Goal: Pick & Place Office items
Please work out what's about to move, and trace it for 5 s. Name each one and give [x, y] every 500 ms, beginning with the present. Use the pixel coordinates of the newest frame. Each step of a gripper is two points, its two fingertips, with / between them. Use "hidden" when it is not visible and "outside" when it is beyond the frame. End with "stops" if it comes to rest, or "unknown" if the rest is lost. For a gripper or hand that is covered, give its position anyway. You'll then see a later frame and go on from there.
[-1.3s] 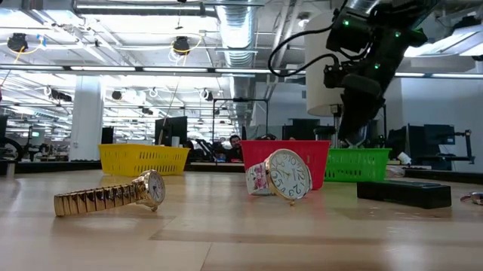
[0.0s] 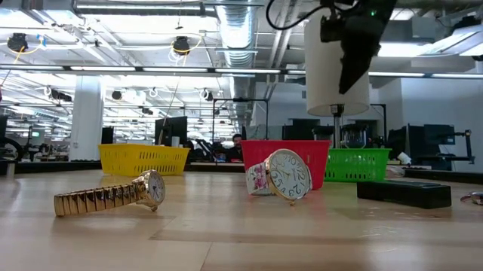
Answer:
gold metal-band wristwatch: [112, 194] [112, 194] [112, 194] [114, 195] [127, 195] [138, 182] [148, 143] [159, 103] hidden hidden hidden
robot's left gripper: outside [207, 9]/outside [171, 44]/[160, 21] [154, 132]/[133, 121] [171, 194]/[150, 196] [167, 193]/[166, 193] [176, 103]/[176, 103] [170, 90]/[170, 90] [146, 123]/[146, 123] [127, 150]/[127, 150] [126, 154]/[126, 155]
robot's right gripper: [341, 87]/[341, 93] [369, 64]/[352, 79] [328, 22]/[307, 43] [323, 8]/[301, 40] [321, 15]/[299, 46] [318, 10]/[295, 39] [310, 24]/[288, 51] [268, 44]/[252, 70] [253, 53]/[240, 75] [248, 47]/[236, 70] [245, 51]/[235, 73]

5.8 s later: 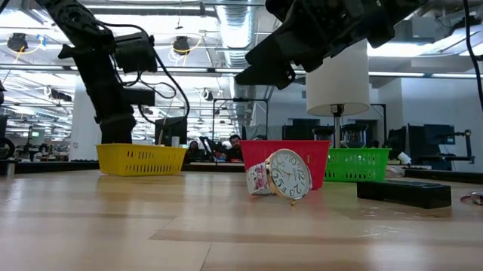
black rectangular box: [404, 194] [404, 194] [404, 194] [406, 194] [416, 193] [416, 193] [406, 187] [392, 166] [329, 106] [282, 102] [277, 131]
robot's left gripper: [131, 150]/[132, 154] [158, 105]/[163, 105] [171, 74]/[176, 70] [174, 71]/[178, 67] [179, 58]/[183, 53] [182, 55]/[185, 49] stops
robot's right gripper: [248, 59]/[238, 79] [252, 65]/[247, 93] [330, 40]/[327, 79] [373, 125]/[385, 144] [408, 196]/[420, 196] [411, 201]/[412, 201] [411, 202]/[409, 200] [391, 172]/[388, 176] [326, 86]/[322, 102] [270, 103]/[270, 109] [279, 139]/[280, 142]

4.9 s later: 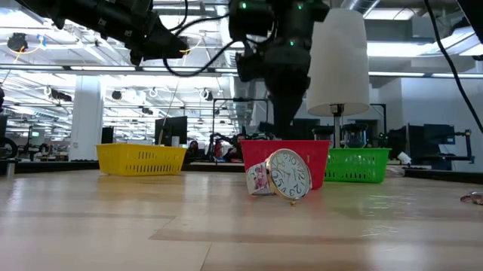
robot's right gripper: [278, 135]/[279, 138] [286, 160]/[287, 161] [283, 160]/[285, 161] [285, 158]/[288, 160] [291, 137]/[294, 141] [316, 134]/[314, 138] [357, 130]/[350, 133] [394, 91]/[368, 102] outside/[390, 3] outside outside

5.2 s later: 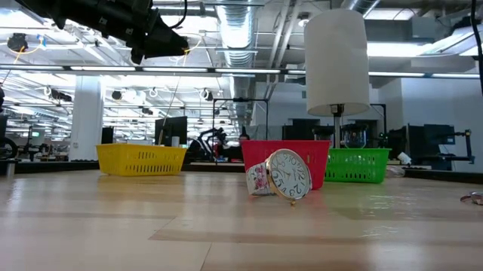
robot's right gripper: outside outside outside outside outside outside/[457, 50] outside outside outside outside outside

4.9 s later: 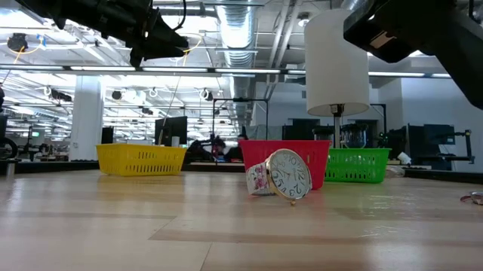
hourglass with yellow sand: hidden hidden hidden hidden hidden hidden [481, 120] [479, 124] [467, 123] [435, 108] [394, 85]
robot's left gripper: [183, 53]/[186, 45] [176, 58]/[172, 47] [174, 56]/[168, 45] stops
robot's right gripper: outside outside outside outside outside outside outside outside/[452, 119] outside/[447, 114] [467, 100]/[426, 111] [403, 76]/[381, 83]

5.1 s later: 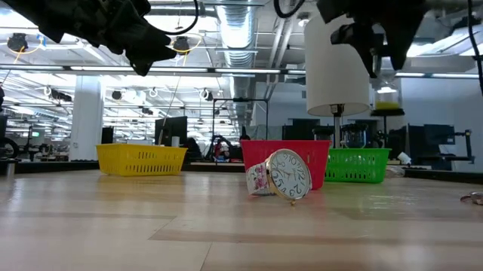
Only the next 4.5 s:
hourglass with yellow sand: [386, 81] [375, 82] [368, 97] [368, 114] [367, 124] [368, 125] [373, 129] [381, 142] stops
green plastic basket: [352, 165] [352, 165] [352, 165] [352, 165] [352, 165] [352, 165] [355, 165] [364, 166] stops
robot's right gripper: [395, 71]/[376, 78] [372, 67]/[364, 71] [374, 94]/[368, 96] [369, 108]/[363, 110] [368, 118]/[361, 119] [367, 119]/[362, 121] [379, 127]/[373, 129] [382, 135]/[375, 136] [379, 135]/[374, 137] [378, 135]/[372, 137]

